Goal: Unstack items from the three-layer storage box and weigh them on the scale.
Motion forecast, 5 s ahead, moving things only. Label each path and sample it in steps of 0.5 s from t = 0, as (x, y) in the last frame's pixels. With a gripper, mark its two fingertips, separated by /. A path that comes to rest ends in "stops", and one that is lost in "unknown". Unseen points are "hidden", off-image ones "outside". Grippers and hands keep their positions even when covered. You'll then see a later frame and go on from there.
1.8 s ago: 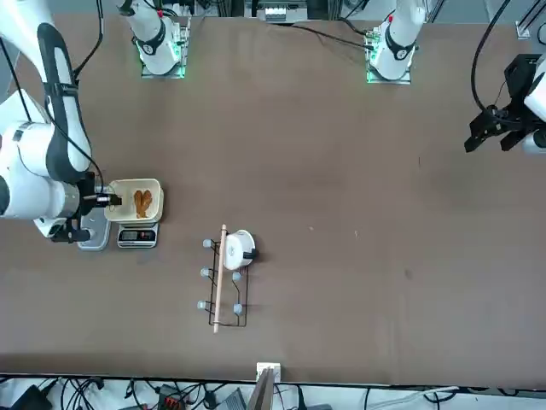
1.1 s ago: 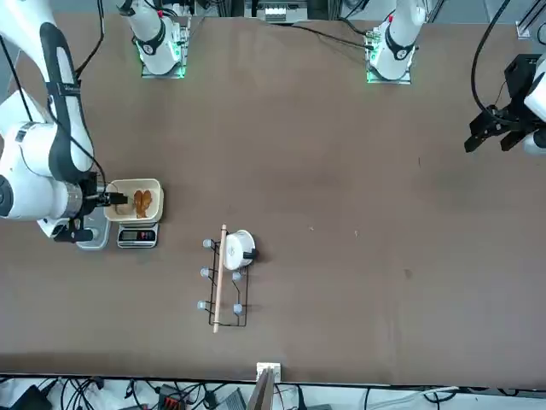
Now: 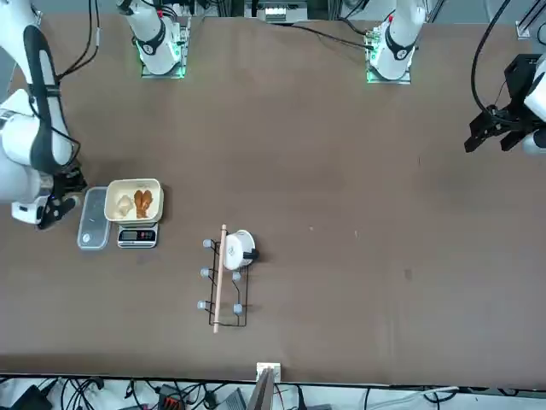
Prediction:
dark drawer with orange handle: (53, 155) (51, 152) (44, 145) (36, 136) (33, 132) (33, 132) (33, 132) hidden hidden hidden hidden
left gripper: (86, 186)/(81, 177) (83, 174)/(78, 167) (75, 162)/(70, 156) (67, 153)/(62, 148) (65, 150)/(60, 146) (65, 152)/(60, 147) (68, 158)/(62, 152) (73, 168)/(67, 159) (68, 163)/(61, 155) stops

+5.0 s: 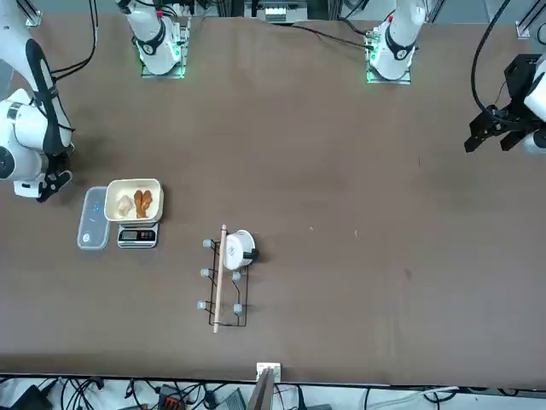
dark drawer with orange handle: (45, 141) (45, 141) (47, 143) (51, 150) (57, 158) (61, 163) stops
left gripper: (67, 161)/(61, 155) (65, 161)/(61, 157) (67, 162)/(63, 159) (71, 170)/(67, 167) (76, 179)/(73, 175) (79, 183)/(76, 179) (82, 185)/(77, 179) (86, 186)/(82, 178) (69, 177)/(63, 169) stops

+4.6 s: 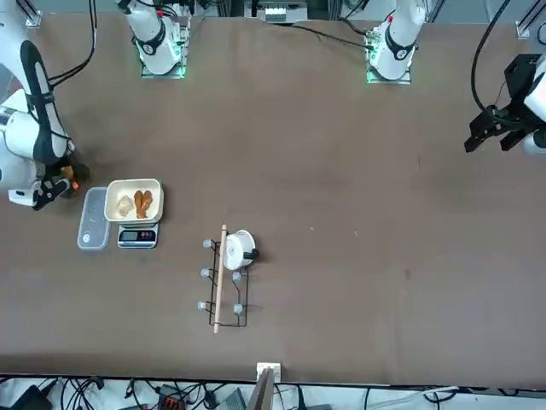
golden fried chicken piece: (66, 170) (66, 170) (66, 170) (66, 170) (61, 171) (62, 180) (91, 189) (115, 200) (127, 205) stops
left gripper: (66, 177)/(59, 167) (68, 176)/(62, 166) (70, 176)/(65, 167) (71, 176)/(66, 168) (66, 175)/(61, 167) (71, 180)/(65, 173) (102, 187)/(95, 180) (124, 193)/(118, 186) (122, 195)/(117, 187) (102, 191)/(97, 181) (87, 188)/(82, 178)

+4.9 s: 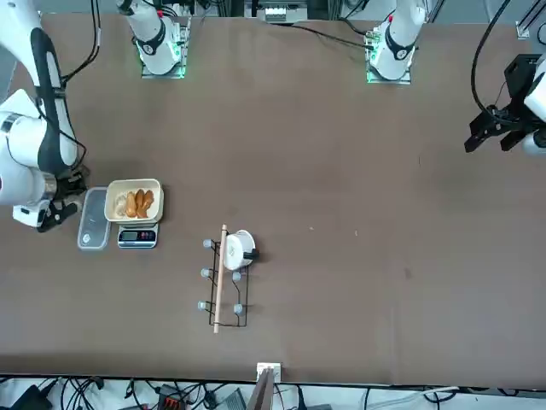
dark drawer with orange handle: (62, 165) (62, 165) (61, 164) (59, 160) (53, 152) (48, 145) (47, 143) stops
left gripper: (86, 188)/(82, 177) (87, 188)/(83, 180) (84, 183)/(79, 177) (82, 177)/(77, 171) (75, 169)/(70, 164) (70, 162)/(65, 157) (69, 160)/(64, 155) (68, 158)/(63, 153) (69, 157)/(64, 152) (63, 163)/(58, 157) (66, 186)/(60, 177)

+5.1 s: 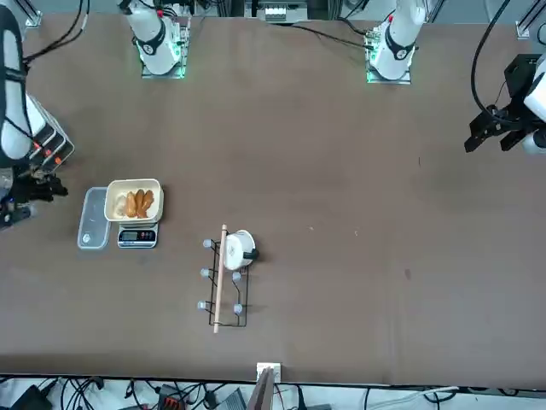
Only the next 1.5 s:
left gripper: (68, 193)/(61, 183) (76, 179)/(69, 167) (83, 165)/(78, 151) (89, 155)/(84, 139)

